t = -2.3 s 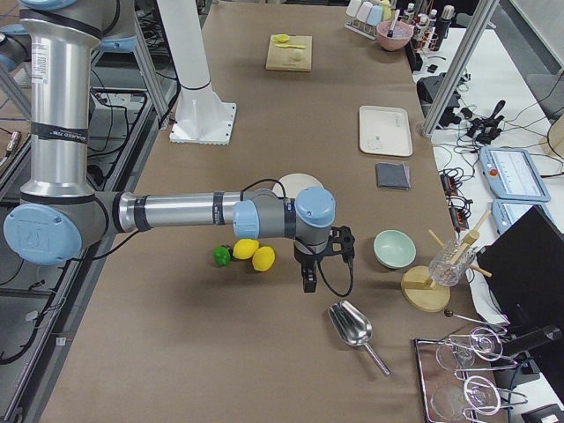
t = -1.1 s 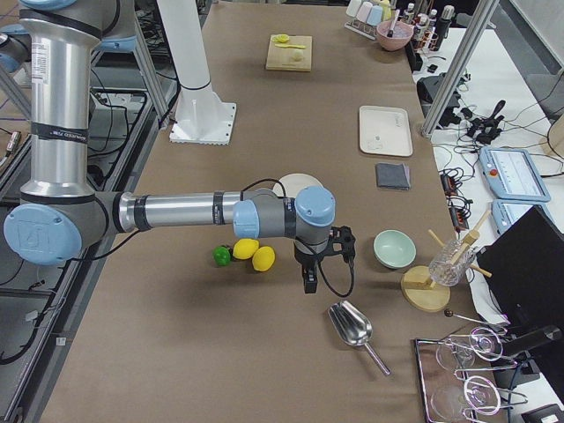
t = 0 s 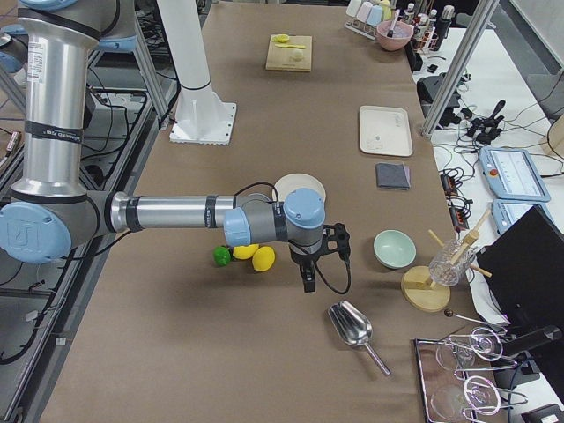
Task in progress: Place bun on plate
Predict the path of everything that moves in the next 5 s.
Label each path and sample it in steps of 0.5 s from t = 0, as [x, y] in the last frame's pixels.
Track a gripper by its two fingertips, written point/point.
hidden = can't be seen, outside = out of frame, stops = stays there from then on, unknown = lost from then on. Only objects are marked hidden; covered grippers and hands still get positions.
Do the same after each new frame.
round cream plate: [299, 193] [299, 193] [299, 193] [299, 193] [299, 193] [299, 193] [299, 193] [299, 194] [302, 185] [309, 167] [315, 149]
robot's left gripper: outside outside outside outside outside outside outside outside outside [319, 4]/[321, 9] [314, 27]/[316, 34]
robot's right gripper: [304, 258]/[309, 287] [301, 258]/[306, 287] [300, 256]/[305, 286] [313, 235]/[319, 262] [314, 209]/[317, 233] [305, 203]/[307, 221] [305, 209]/[307, 223] [305, 212]/[307, 223] [306, 217]/[306, 218] [314, 196]/[315, 197] [317, 157]/[317, 158]

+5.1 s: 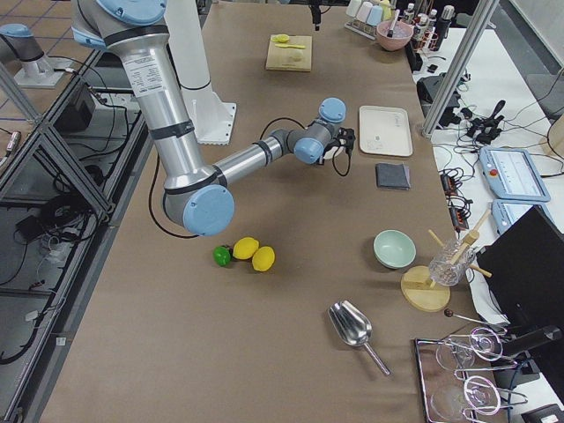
round cream plate: [317, 144] [313, 139] [308, 134] [304, 130] stops
pale yellow bun: [297, 55] [297, 55] [297, 55] [297, 55] [304, 63] [313, 73] [311, 96] [305, 116] [299, 125] stops
robot's left gripper: [311, 34]/[313, 41] [303, 47]/[304, 55] [299, 52]/[299, 59] [298, 53]/[299, 58] [303, 57]/[304, 60] [315, 71]/[315, 74] [312, 99]/[313, 102] [307, 117]/[307, 120] [301, 123]/[301, 128] [299, 123]/[300, 130] [306, 114]/[307, 124]
robot's right gripper: [314, 152]/[314, 153] [306, 145]/[306, 146] [303, 143]/[303, 144] [304, 140]/[304, 143] [313, 135]/[311, 152] [321, 170]/[321, 192] [315, 211]/[319, 236] [311, 221]/[314, 246] stops

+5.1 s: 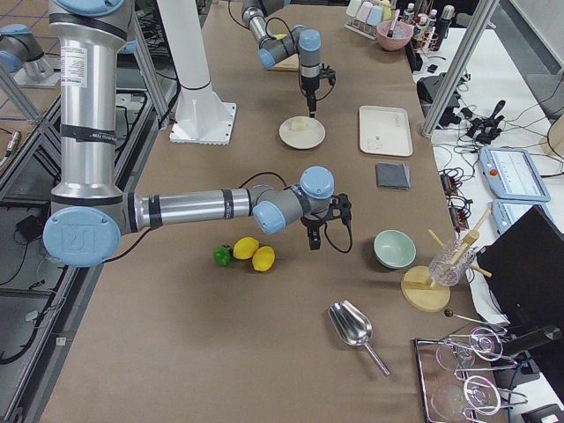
robot's left gripper: [311, 105]/[313, 116] [329, 51]/[326, 62] [330, 4]/[324, 12] outside outside/[315, 1] outside outside outside outside outside outside/[309, 0]
robot's right gripper: [310, 220]/[314, 245] [317, 230]/[321, 257] [323, 242]/[330, 271] [319, 253]/[327, 283] [315, 259]/[323, 288] [318, 254]/[325, 284] [315, 253]/[323, 283] [313, 250]/[321, 280] [317, 246]/[325, 276] [310, 245]/[317, 275] [306, 249]/[312, 279]

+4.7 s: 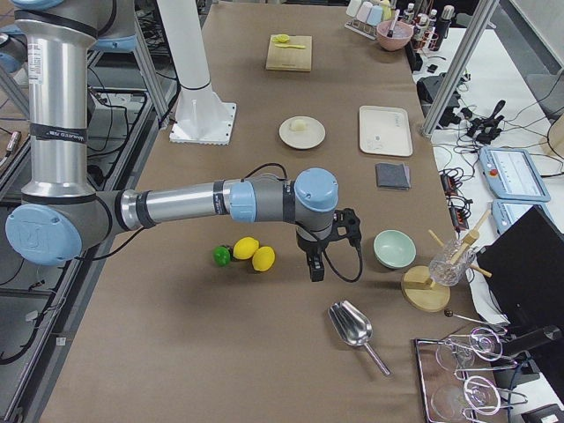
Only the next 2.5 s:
robot's right gripper: [308, 246]/[315, 276] [301, 252]/[306, 282] [293, 259]/[296, 290] [293, 261]/[296, 293] [289, 268]/[293, 300] [289, 277]/[293, 308]

